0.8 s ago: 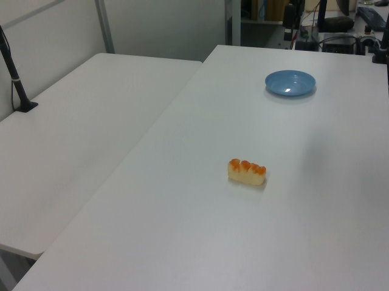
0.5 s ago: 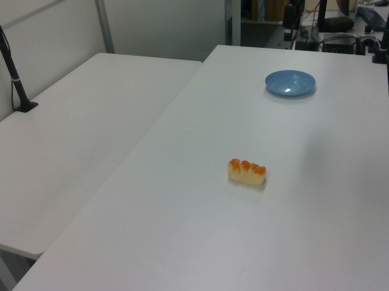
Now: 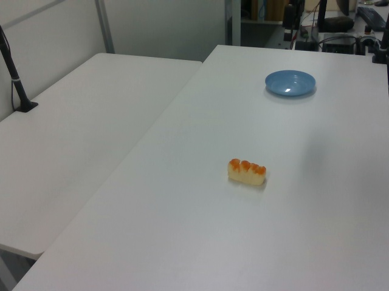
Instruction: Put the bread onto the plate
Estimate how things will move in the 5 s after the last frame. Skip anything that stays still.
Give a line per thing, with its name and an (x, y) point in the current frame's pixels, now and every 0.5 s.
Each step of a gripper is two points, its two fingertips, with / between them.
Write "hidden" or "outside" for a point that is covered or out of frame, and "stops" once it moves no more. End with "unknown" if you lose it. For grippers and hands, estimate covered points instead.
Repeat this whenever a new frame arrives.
bread with orange top: (247, 172) (247, 172) (247, 172) (247, 172) (247, 172) (247, 172) (245, 157) (249, 120) (271, 77) (290, 65) (289, 74)
gripper: (294, 31)/(287, 42) (294, 31)/(287, 42) (293, 44)/(289, 56) (266, 108)/(263, 123) (256, 139)/(246, 155) (254, 156)/(244, 174) (247, 166)/(241, 175) (247, 118)/(243, 123) (272, 68)/(269, 72) (293, 61)/(292, 64) (287, 75)/(285, 79)

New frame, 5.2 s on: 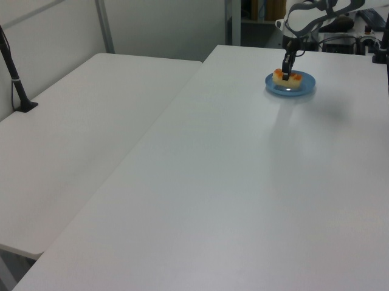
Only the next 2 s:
gripper: (287, 76)/(285, 80) (292, 74)/(288, 83) (300, 51)/(290, 60) (307, 25)/(293, 34) (306, 16)/(292, 24)

